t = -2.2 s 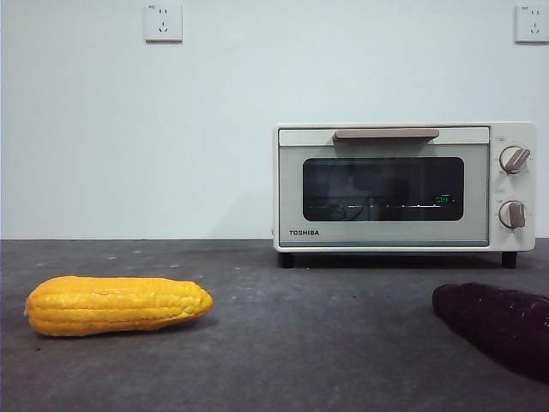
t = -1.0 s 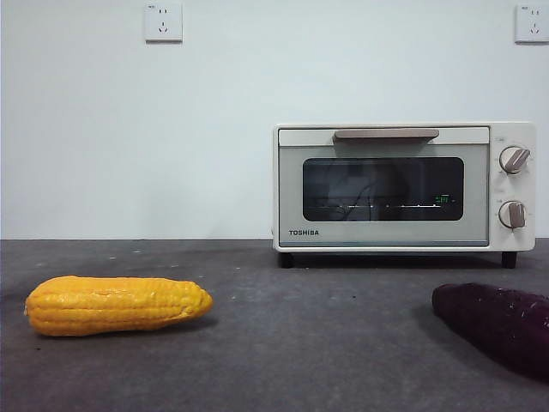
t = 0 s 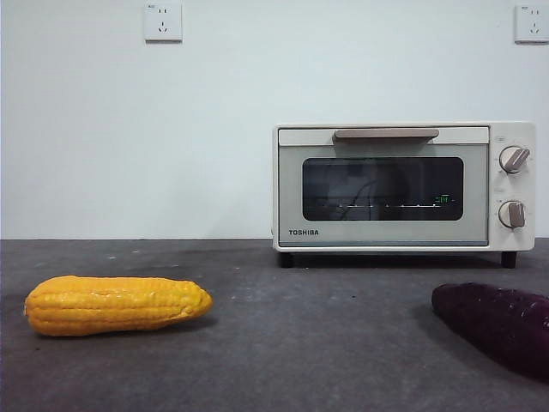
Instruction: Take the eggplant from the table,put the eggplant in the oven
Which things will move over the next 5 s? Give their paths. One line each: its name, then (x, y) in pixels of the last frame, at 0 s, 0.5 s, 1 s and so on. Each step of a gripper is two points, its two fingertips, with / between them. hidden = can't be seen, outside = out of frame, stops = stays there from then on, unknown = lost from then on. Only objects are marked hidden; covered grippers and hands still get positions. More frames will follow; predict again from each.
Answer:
oven door with glass window: (383, 186) (383, 186) (383, 186) (383, 186) (383, 186) (383, 186) (383, 186) (385, 186) (392, 193) (404, 237) (407, 251)
left gripper: outside outside outside outside (341, 69)/(343, 66) (349, 108)/(352, 106) (357, 116)/(360, 113) (375, 128)/(378, 126) (447, 151)/(450, 148) (488, 145)/(491, 142) (363, 32)/(365, 30)

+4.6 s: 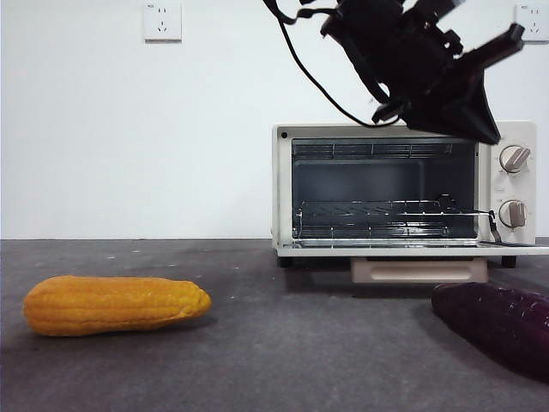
purple eggplant: (508, 330) (508, 330) (508, 330) (508, 330) (508, 330) (508, 330) (508, 330) (508, 330) (452, 168) (399, 158) (410, 171)
left gripper: (495, 142)/(498, 139) (328, 3)/(330, 2) outside outside outside (149, 9)/(154, 3) stops
right gripper: outside outside outside outside outside (498, 177)/(547, 172) (472, 281)/(546, 266) (499, 360)/(545, 340) (437, 186)/(502, 180) (378, 167)/(431, 170) (387, 173)/(428, 182)

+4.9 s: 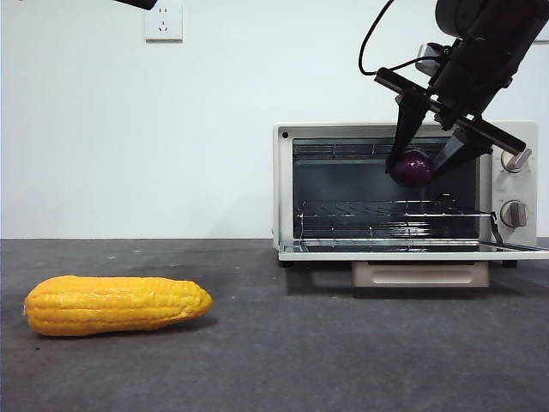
purple eggplant: (410, 169) (406, 182) (403, 195) (411, 195) stops
left gripper: (151, 8)/(155, 3) (149, 9)/(154, 4) (148, 11)/(152, 6) (148, 11)/(152, 6) (148, 11)/(152, 6) (148, 11)/(152, 6) (149, 10)/(154, 5) (156, 15)/(160, 10) (214, 143)/(217, 138) (245, 240)/(249, 236) (270, 262)/(273, 257)
right gripper: (387, 173)/(428, 180) (385, 178)/(424, 192) (384, 184)/(420, 204) (395, 144)/(435, 164) (422, 40)/(461, 60) outside outside outside outside outside outside

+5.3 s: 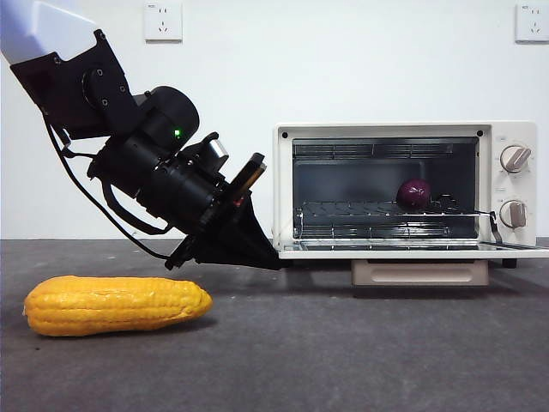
purple eggplant: (413, 195) (410, 186) (400, 184) (393, 188) stops
oven door with glass window: (407, 250) (405, 224) (391, 193) (385, 186) stops
left gripper: (279, 269)/(282, 264) (284, 237)/(287, 233) (290, 176)/(292, 172) (291, 161)/(292, 158) (280, 77)/(282, 74) outside outside outside outside outside outside

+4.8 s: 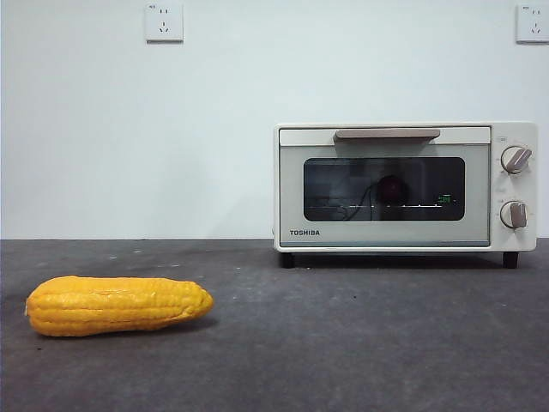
right gripper: outside outside outside (486, 47)/(493, 51) (454, 25)/(459, 28) outside outside outside outside outside outside

